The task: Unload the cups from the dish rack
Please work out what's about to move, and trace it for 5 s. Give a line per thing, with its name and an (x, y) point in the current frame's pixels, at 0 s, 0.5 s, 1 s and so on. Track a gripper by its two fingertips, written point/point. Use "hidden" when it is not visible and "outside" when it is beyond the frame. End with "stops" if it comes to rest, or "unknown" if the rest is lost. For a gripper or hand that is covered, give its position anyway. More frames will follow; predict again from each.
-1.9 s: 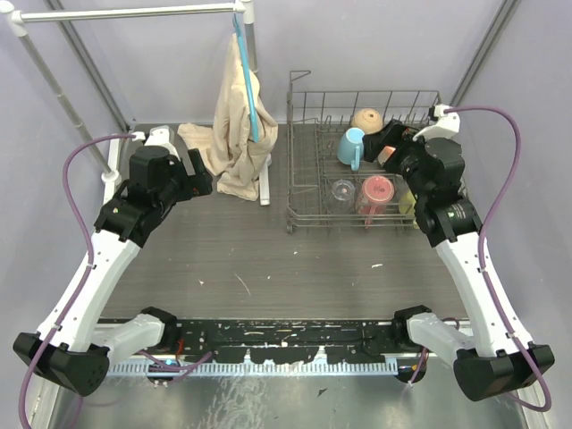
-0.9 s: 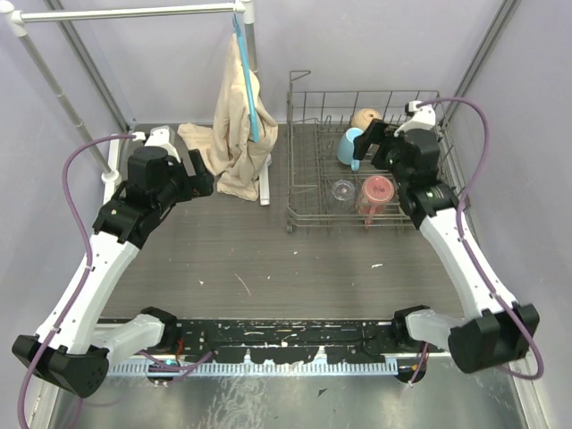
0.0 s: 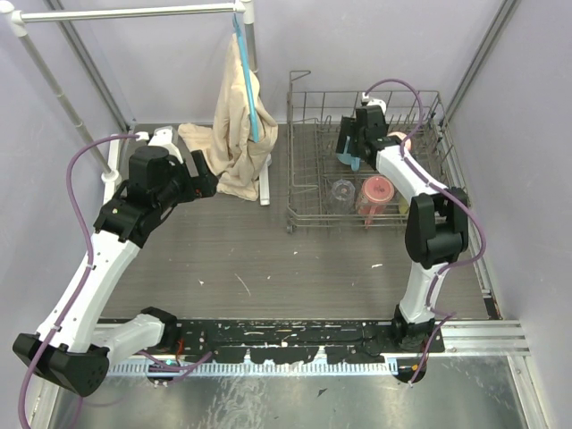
light blue mug: (351, 147) (351, 147) (351, 147) (351, 146) (352, 146) (355, 140) (356, 132) (370, 116) (354, 147) (333, 159) (308, 178)
left gripper: (200, 151)/(185, 161) (200, 151)/(185, 161) (200, 151)/(185, 161) (200, 151)/(185, 161) (200, 151)/(185, 161) (200, 151)/(185, 161) (200, 151)/(185, 161) (201, 153)/(186, 163) (234, 178)/(220, 195) (263, 183)/(253, 191) (287, 183)/(283, 192)
right gripper: (337, 152)/(352, 156) (343, 155)/(357, 159) (345, 158)/(358, 162) (349, 162)/(357, 163) (350, 164)/(357, 165) (353, 159)/(359, 160) (355, 155)/(361, 157) (362, 140)/(365, 147) (343, 168)/(347, 175) (322, 184)/(327, 189) (301, 205)/(305, 209)

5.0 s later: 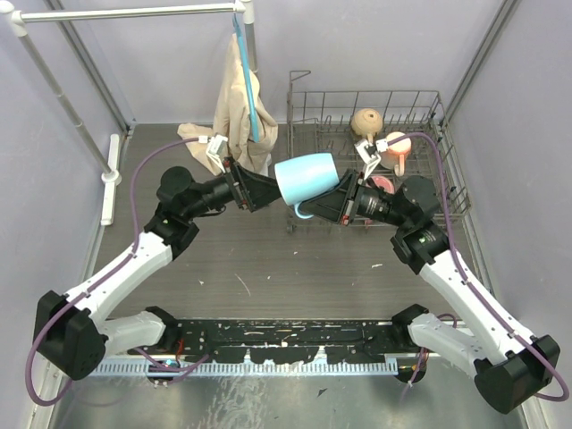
light blue mug: (306, 180) (299, 183) (296, 185) (295, 186) (275, 181) (205, 155) (177, 157) (179, 157) (183, 162) stops
left gripper: (289, 183)/(285, 192) (282, 178)/(280, 190) (279, 179)/(277, 189) (278, 181)/(277, 188) (257, 181)/(255, 187) (195, 162)/(192, 166) (170, 162)/(165, 165) (172, 156)/(168, 161) (177, 154)/(171, 163) (177, 155)/(172, 163) (181, 155)/(165, 171)
right gripper: (299, 206)/(303, 211) (293, 210)/(297, 214) (289, 211)/(292, 215) (287, 212)/(291, 217) (290, 207)/(292, 213) (295, 210)/(307, 206) (308, 213)/(322, 204) (310, 214)/(327, 205) stops

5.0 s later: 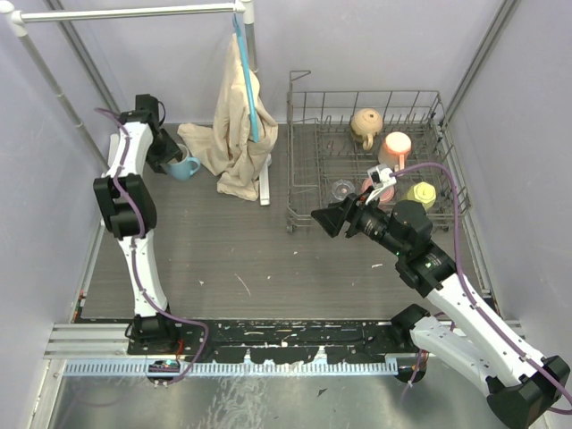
left gripper: (181, 156)/(164, 172) (181, 144)/(159, 165) (206, 155)/(185, 171) (226, 184)/(210, 199) (228, 194)/(213, 208) (230, 197)/(213, 211) (230, 199)/(214, 215) stops
right gripper: (311, 213)/(329, 205) (311, 210)/(330, 203) (315, 193)/(338, 188) (325, 154)/(342, 173) (365, 141)/(380, 149) (379, 154)/(395, 162) (376, 161)/(394, 168) (378, 161)/(396, 167) (377, 163)/(396, 169) (380, 163)/(395, 168) (385, 164)/(394, 168)

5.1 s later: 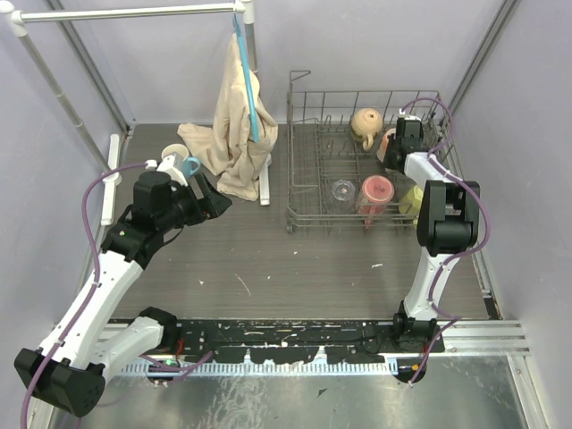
orange and cream mug: (392, 147) (396, 144) (397, 130) (387, 124) (377, 118) (327, 155) (287, 186) (261, 200) (251, 198) (248, 196) (245, 195)
left gripper: (231, 203)/(215, 217) (231, 203)/(215, 217) (232, 202)/(216, 217) (232, 201)/(216, 216) (232, 199)/(217, 215) (247, 193)/(232, 200) (254, 189)/(246, 192) (248, 187)/(245, 200) (238, 191)/(236, 203) (235, 192)/(233, 201) (230, 191)/(229, 199)
right gripper: (386, 164)/(393, 168) (389, 165)/(395, 168) (386, 153)/(391, 157) (374, 146)/(380, 153) (362, 140)/(368, 148) (320, 180)/(324, 186) (286, 212)/(290, 217) (263, 225)/(267, 230) (253, 224)/(256, 228) (250, 222)/(253, 227) (256, 217)/(258, 224)

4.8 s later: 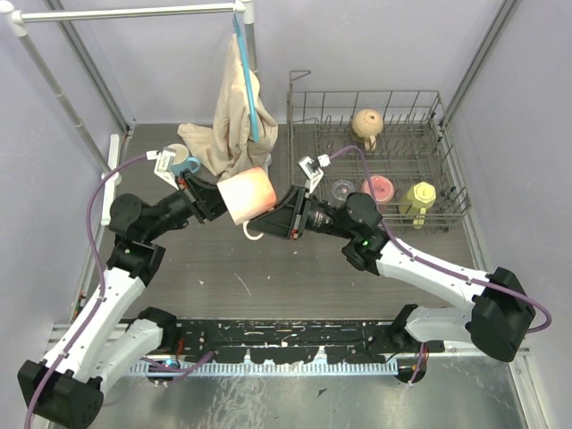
orange and cream mug: (247, 197) (244, 192) (203, 166) (190, 175) (199, 181) (202, 188) stops
left gripper: (233, 192)/(231, 201) (227, 189)/(225, 196) (193, 168)/(189, 174) (180, 178)/(176, 183) (190, 177)/(184, 183) (193, 182)/(188, 189) (195, 184)/(189, 190) (197, 181)/(185, 190) (199, 174)/(178, 188) (219, 173)/(198, 184) (229, 188)/(211, 199)
right gripper: (248, 223)/(252, 228) (265, 210)/(265, 219) (295, 212)/(308, 203) (306, 216)/(322, 206) (310, 215)/(326, 205) (309, 215)/(325, 205) (312, 217)/(328, 206) (314, 217)/(330, 207) (316, 218)/(333, 207) (314, 193)/(339, 195) (335, 174)/(356, 180)

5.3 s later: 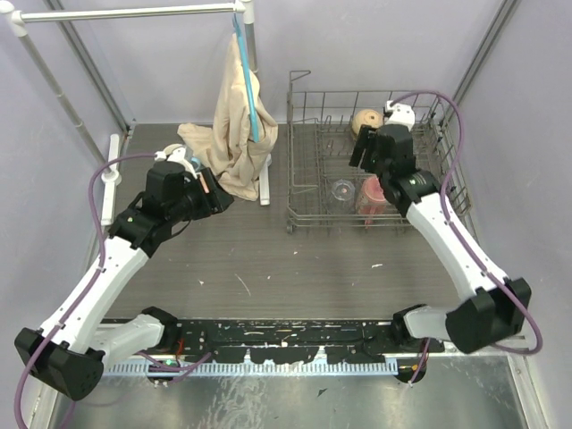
left gripper: (233, 199)/(218, 212) (238, 200)/(223, 213) (241, 199)/(226, 213) (243, 200)/(228, 213) stops
right gripper: (351, 164)/(367, 171) (354, 148)/(370, 155) (362, 139)/(377, 146) (365, 139)/(379, 144) (366, 142)/(379, 146) (367, 144)/(377, 147) stops

